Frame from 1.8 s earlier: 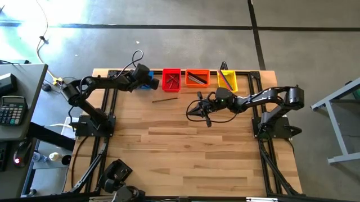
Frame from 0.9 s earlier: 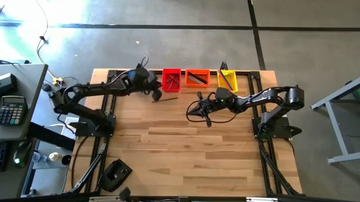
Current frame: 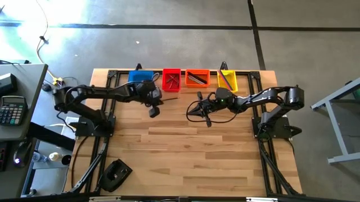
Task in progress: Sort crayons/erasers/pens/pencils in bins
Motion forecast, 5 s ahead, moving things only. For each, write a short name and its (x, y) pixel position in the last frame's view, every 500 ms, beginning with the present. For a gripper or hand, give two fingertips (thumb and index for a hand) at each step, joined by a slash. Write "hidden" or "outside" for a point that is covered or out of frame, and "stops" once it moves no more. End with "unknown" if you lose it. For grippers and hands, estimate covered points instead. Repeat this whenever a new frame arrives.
dark pencil: (165, 100) (165, 100) (165, 101) (165, 102) (163, 108) (164, 113) (169, 113) (174, 110) (177, 103) (180, 96) (182, 94)
robot's left gripper: (163, 103)/(163, 103) (162, 105)/(163, 106) (161, 100)/(162, 104) (158, 105)/(158, 107) (155, 111)/(155, 111) (156, 116)/(156, 116) (161, 121)/(161, 121) (166, 118)/(166, 118) (173, 108)/(173, 108) (178, 103)/(178, 103) (178, 102)/(178, 102)
robot's right gripper: (188, 114)/(188, 114) (188, 114)/(188, 114) (188, 114)/(188, 114) (188, 114)/(188, 114) (188, 114)/(188, 114) (189, 113)/(189, 113) (190, 110)/(190, 110) (195, 107)/(195, 107) (190, 99)/(190, 96) (185, 93)/(185, 88) (184, 92)/(183, 88)

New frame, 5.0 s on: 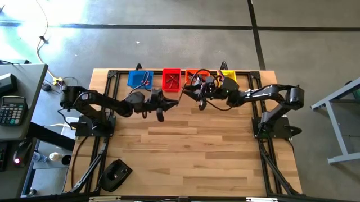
dark pencil: (182, 94) (181, 102) (179, 101) (182, 98) (182, 97) (183, 97) (183, 97) (185, 99) (188, 104) (206, 96) (220, 87)
robot's left gripper: (178, 102)/(178, 102) (180, 101)/(180, 101) (179, 105)/(179, 105) (168, 106)/(168, 106) (163, 108)/(163, 108) (160, 109)/(160, 109) stops
robot's right gripper: (184, 92)/(183, 88) (184, 91)/(183, 89) (182, 93)/(182, 92) (189, 100)/(189, 100) (187, 101)/(187, 98) (186, 98)/(186, 94) (190, 98)/(190, 95) (195, 101)/(195, 100) (199, 106)/(199, 106) (204, 109)/(204, 109) (227, 89)/(227, 89)

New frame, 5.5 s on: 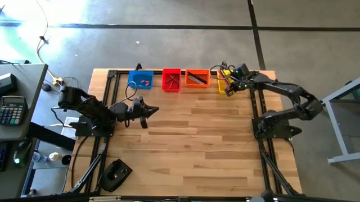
robot's left gripper: (159, 109)/(159, 109) (159, 108)/(159, 108) (159, 103)/(159, 103) (157, 99)/(157, 99) (155, 98)/(155, 98) (155, 100)/(155, 100) (150, 101)/(150, 101) (144, 103)/(144, 103) (140, 104)/(140, 104) stops
robot's right gripper: (231, 87)/(232, 87) (231, 88)/(232, 87) (220, 81)/(220, 81) (206, 89)/(206, 89) (207, 97)/(207, 97) (209, 98)/(209, 98) (219, 98)/(219, 98) (223, 99)/(223, 99) (229, 98)/(229, 98) stops

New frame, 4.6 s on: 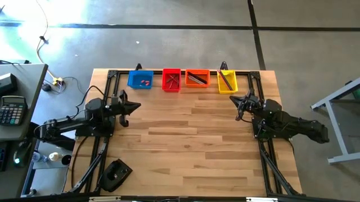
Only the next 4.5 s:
human hand: outside outside outside outside outside (0, 181)/(3, 170) (1, 163)/(10, 151) (6, 159)/(15, 147) stops
robot's left gripper: (141, 105)/(141, 105) (140, 102)/(140, 102) (141, 101)/(141, 101) (139, 97)/(139, 97) stops

